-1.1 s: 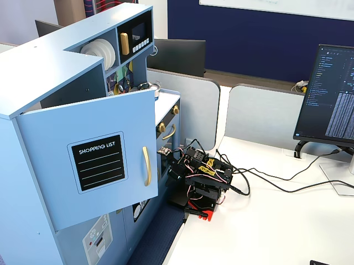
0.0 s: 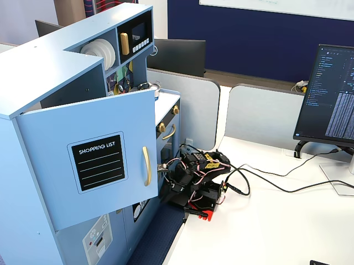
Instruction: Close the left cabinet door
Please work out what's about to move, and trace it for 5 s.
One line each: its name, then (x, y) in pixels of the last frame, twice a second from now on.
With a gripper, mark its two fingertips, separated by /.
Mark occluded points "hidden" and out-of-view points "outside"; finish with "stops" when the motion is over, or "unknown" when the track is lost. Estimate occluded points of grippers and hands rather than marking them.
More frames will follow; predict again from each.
light blue cabinet door with shopping list: (97, 158) (97, 158) (97, 158) (95, 155) (92, 151) (86, 147) (76, 144) stops
black robot gripper: (159, 199)/(163, 203) (172, 204)/(180, 206) (168, 204)/(176, 206) (152, 200)/(158, 203) (136, 191)/(141, 195) (123, 179)/(126, 184) (107, 170)/(109, 176) (110, 172)/(111, 177) (127, 177)/(129, 181) (150, 183)/(152, 186) (164, 187)/(166, 189)

